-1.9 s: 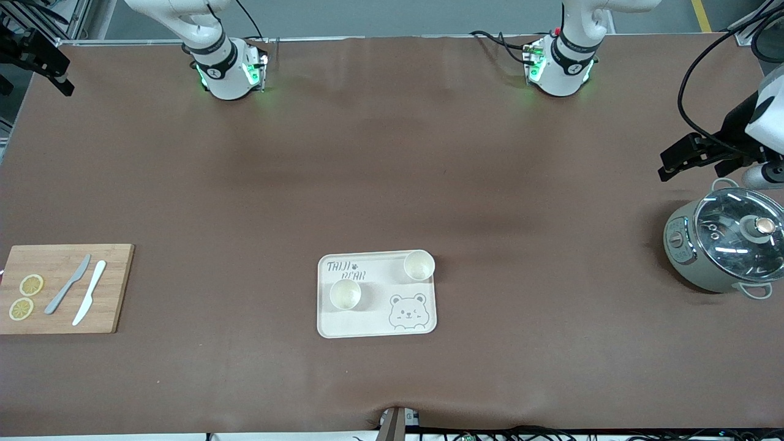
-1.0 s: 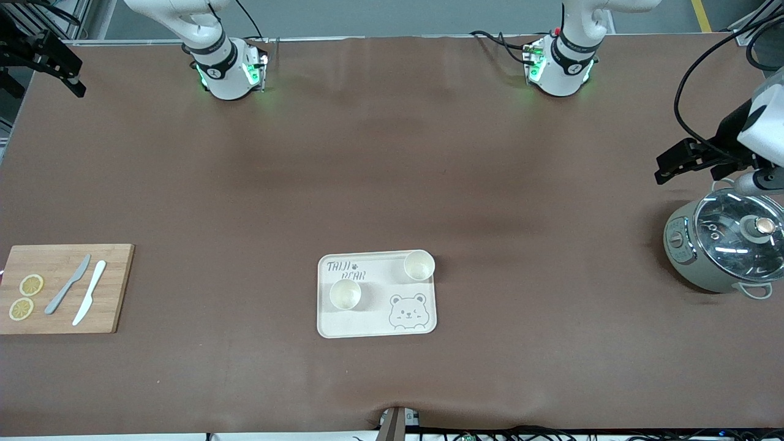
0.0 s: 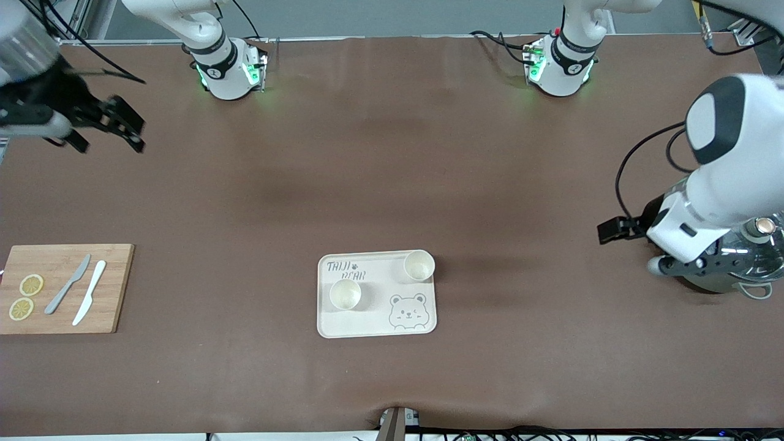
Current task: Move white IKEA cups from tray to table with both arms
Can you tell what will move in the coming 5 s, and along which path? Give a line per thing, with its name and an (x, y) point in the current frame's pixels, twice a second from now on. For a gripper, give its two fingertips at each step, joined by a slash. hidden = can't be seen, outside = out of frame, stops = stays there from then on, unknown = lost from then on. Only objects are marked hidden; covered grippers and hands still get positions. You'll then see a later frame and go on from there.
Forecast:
robot's left gripper: (602, 240)/(646, 238) (559, 262)/(598, 259) (506, 268)/(542, 260) (475, 270)/(511, 259) (438, 270)/(472, 260) (428, 268)/(462, 260) (421, 267)/(454, 261) (414, 265)/(445, 260) (423, 266)/(435, 264) (426, 266)/(427, 266) (438, 270)/(439, 270)
robot's right gripper: (88, 149)/(139, 148) (180, 203)/(226, 208) (228, 255)/(268, 262) (269, 285)/(306, 293) (285, 296)/(320, 304) (313, 286)/(347, 292) (313, 287)/(347, 293) (314, 291)/(348, 296) (317, 293)/(350, 298) (320, 295)/(348, 299) (331, 298)/(338, 299)

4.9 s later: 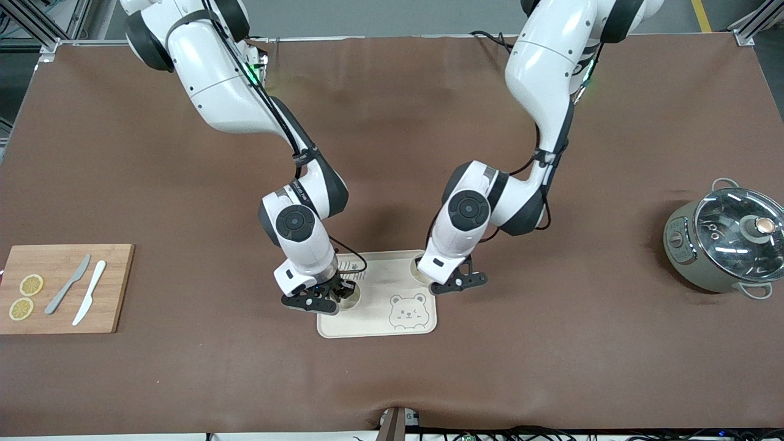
white cup: (345, 295) (344, 297) (319, 305) (286, 312) (250, 316) (218, 318) (190, 319) (186, 323) stops
white cup: (425, 269) (457, 280) (508, 293) (549, 300) (574, 300) (583, 299) stops
robot's left gripper: (435, 270)/(436, 269) (466, 280)/(467, 280) (516, 297)/(517, 297) (558, 302)/(559, 303) (589, 304)/(590, 304) (593, 302)/(594, 302) (584, 301)/(600, 302) (583, 305)/(619, 308) (603, 295)/(642, 299) (625, 255)/(669, 256) (637, 217)/(684, 216)
robot's right gripper: (331, 298)/(339, 299) (334, 298)/(335, 299) (319, 305)/(321, 305) (273, 313)/(275, 314) (238, 319)/(239, 319) (208, 322)/(210, 322) (180, 324)/(181, 324) (177, 331)/(178, 330) (178, 332)/(179, 332) (162, 338)/(187, 329) (135, 319)/(169, 304)

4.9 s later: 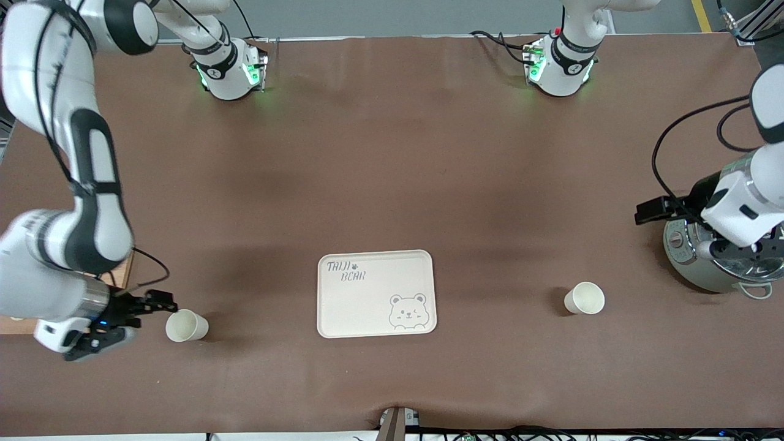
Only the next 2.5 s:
robot's left gripper: (637, 222)/(683, 221) (651, 185)/(699, 183) (667, 169)/(717, 168) stops
robot's right gripper: (142, 323)/(176, 309) (81, 240)/(121, 228) (59, 195)/(104, 188) (11, 135)/(63, 133) (33, 152)/(82, 151) (37, 153)/(85, 151)

